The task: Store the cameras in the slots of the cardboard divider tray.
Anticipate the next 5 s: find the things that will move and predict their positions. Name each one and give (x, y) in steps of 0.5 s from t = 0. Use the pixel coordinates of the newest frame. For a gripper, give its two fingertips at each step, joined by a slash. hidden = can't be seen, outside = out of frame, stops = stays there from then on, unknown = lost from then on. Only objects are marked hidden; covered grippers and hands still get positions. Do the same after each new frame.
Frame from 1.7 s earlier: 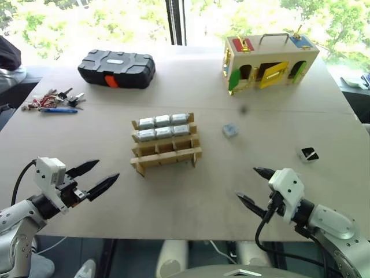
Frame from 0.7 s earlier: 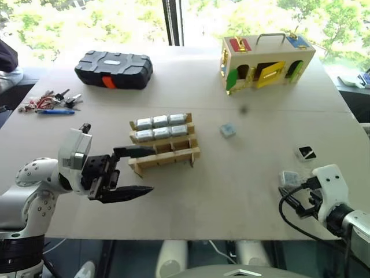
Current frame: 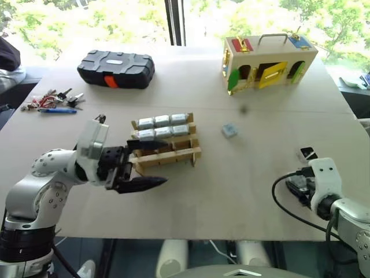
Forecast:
light grey cube camera: (297, 181) (249, 152) (216, 135) (202, 131) (154, 132) (148, 139) (144, 144) (141, 149) (144, 150) stops
left gripper: (168, 144)/(168, 180) (190, 136)/(198, 153) (206, 131)/(218, 135) (201, 128)/(207, 130) (154, 126)/(158, 135) (147, 134)/(149, 143) (145, 138)/(146, 148) (140, 132)/(141, 146) (132, 128)/(135, 149) (132, 146)/(134, 173) (142, 151)/(144, 181)
right gripper: (306, 177)/(286, 182) (251, 144)/(240, 159) (214, 123)/(210, 144) (215, 114)/(206, 145) (221, 114)/(211, 149) (222, 115)/(210, 150) (222, 116)/(210, 152) (226, 121)/(214, 156) (261, 130)/(243, 155) (308, 138)/(283, 150) (311, 145)/(291, 154)

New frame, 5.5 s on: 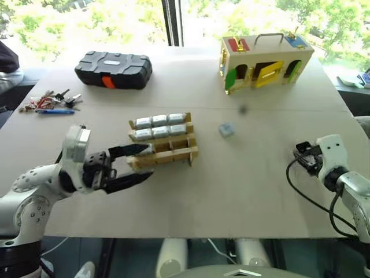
black and silver cube camera: (303, 151) (256, 141) (212, 140) (191, 136) (166, 130) (164, 138) (162, 142) (158, 146) (159, 146) (161, 146) (162, 145)
left gripper: (150, 146)/(154, 172) (179, 136)/(186, 150) (208, 136)/(214, 140) (191, 130)/(196, 136) (166, 124)/(171, 133) (165, 132)/(169, 142) (162, 134)/(165, 147) (143, 129)/(147, 144) (133, 136)/(139, 154) (126, 147)/(133, 167) (134, 145)/(144, 163)
right gripper: (310, 148)/(294, 153) (258, 132)/(248, 148) (207, 126)/(203, 149) (221, 120)/(214, 155) (238, 123)/(230, 156) (236, 123)/(227, 156) (235, 123)/(225, 156) (232, 115)/(217, 140) (233, 116)/(218, 135) (235, 120)/(222, 134) (239, 122)/(226, 135)

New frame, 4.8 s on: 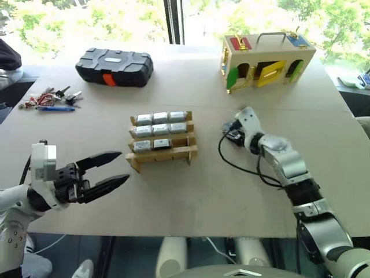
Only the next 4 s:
blue-grey cube camera: (229, 128) (227, 128) (217, 129) (196, 128) (184, 128) (181, 139) stops
left gripper: (122, 153)/(130, 174) (154, 141)/(163, 155) (187, 134)/(195, 141) (193, 125)/(198, 131) (181, 122)/(184, 132) (181, 129)/(181, 141) (184, 116)/(185, 140) (143, 125)/(157, 142) (103, 160)/(127, 171)
right gripper: (236, 123)/(224, 133) (230, 120)/(219, 139) (216, 116)/(208, 146) (222, 120)/(213, 154) (240, 123)/(232, 157) (238, 126)/(228, 159) (242, 125)/(229, 158) (261, 130)/(243, 156) (282, 137)/(258, 156)

